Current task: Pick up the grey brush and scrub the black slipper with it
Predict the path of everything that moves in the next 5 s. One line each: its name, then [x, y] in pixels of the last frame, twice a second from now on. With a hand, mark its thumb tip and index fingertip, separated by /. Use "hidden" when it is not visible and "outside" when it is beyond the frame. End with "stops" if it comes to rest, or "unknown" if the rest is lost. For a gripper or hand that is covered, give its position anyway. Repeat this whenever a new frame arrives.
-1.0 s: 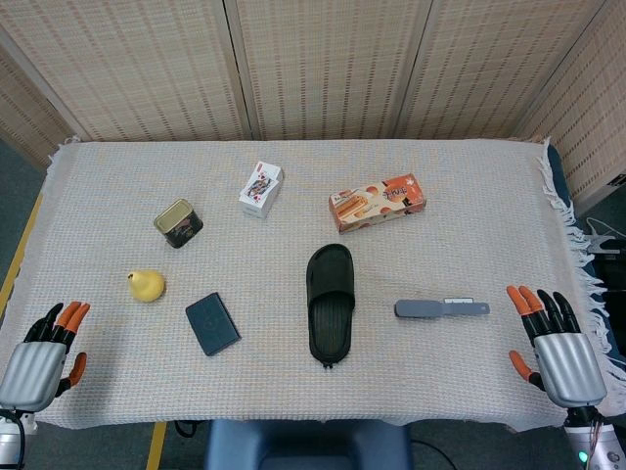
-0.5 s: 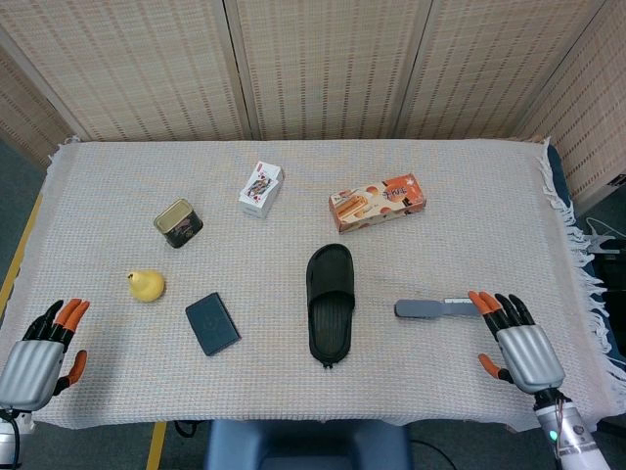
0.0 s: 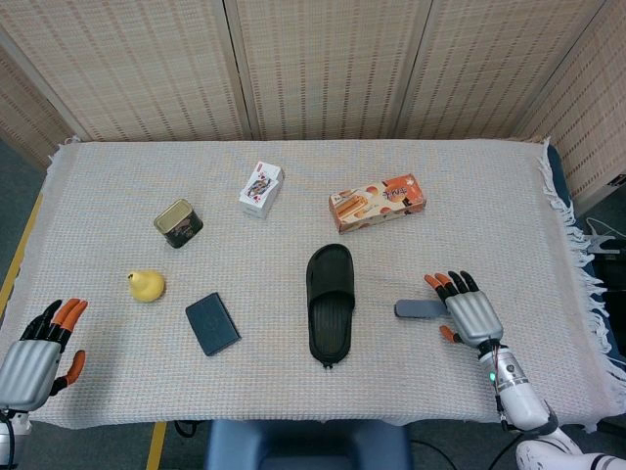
grey brush: [442, 308] [442, 308] [442, 309] [442, 311] [440, 315] [436, 312] [435, 294] [401, 287] [377, 284] [365, 281] [370, 283]
black slipper: [331, 305] [331, 305] [331, 305] [331, 305] [331, 305] [331, 305] [331, 305] [331, 305] [327, 305] [317, 304] [318, 304]
left robot hand: [81, 352]/[85, 303] [79, 354]/[83, 304] [79, 355]/[83, 306] [77, 354]/[81, 305] [76, 354]/[79, 306] [74, 354]/[78, 306] [77, 354]/[81, 307] [76, 353]/[80, 305] [68, 352]/[71, 303] stops
right robot hand: [442, 328]/[426, 277] [434, 329]/[419, 290] [430, 325]/[418, 296] [429, 322]/[420, 298] [424, 321]/[419, 298] [419, 317]/[417, 293] [421, 300]/[422, 274] [384, 295]/[381, 270] [361, 292]/[355, 267] [349, 291]/[342, 266] [351, 292]/[346, 268]

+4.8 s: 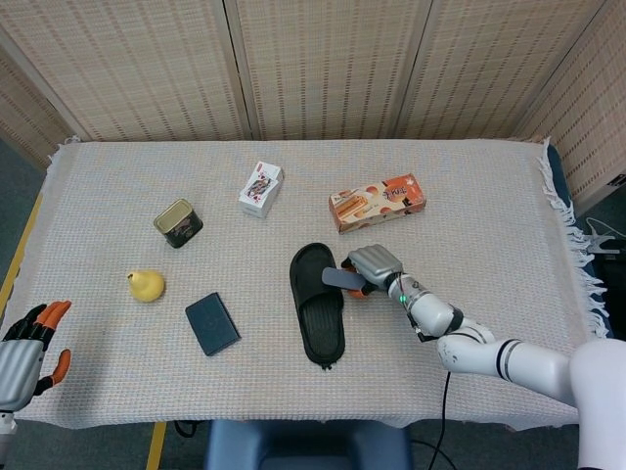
grey brush: [370, 284] [371, 282] [372, 281] [381, 284] [374, 282] [367, 283] [387, 286] [416, 303] [435, 311] [440, 307] [443, 309]
left robot hand: [66, 352]/[69, 303] [69, 352]/[72, 303] [69, 353]/[72, 304] [71, 353]/[75, 305] [71, 352]/[75, 304] [70, 352]/[73, 304] [71, 353]/[74, 304] [74, 353]/[78, 305] stops
right robot hand: [350, 293]/[345, 269] [352, 290]/[347, 267] [354, 290]/[347, 268] [364, 293]/[356, 271] [358, 291]/[349, 269] [349, 291]/[342, 268] [370, 294]/[362, 271] [399, 313]/[390, 290] [421, 326]/[408, 304] [437, 323]/[414, 287] [450, 319]/[420, 260]

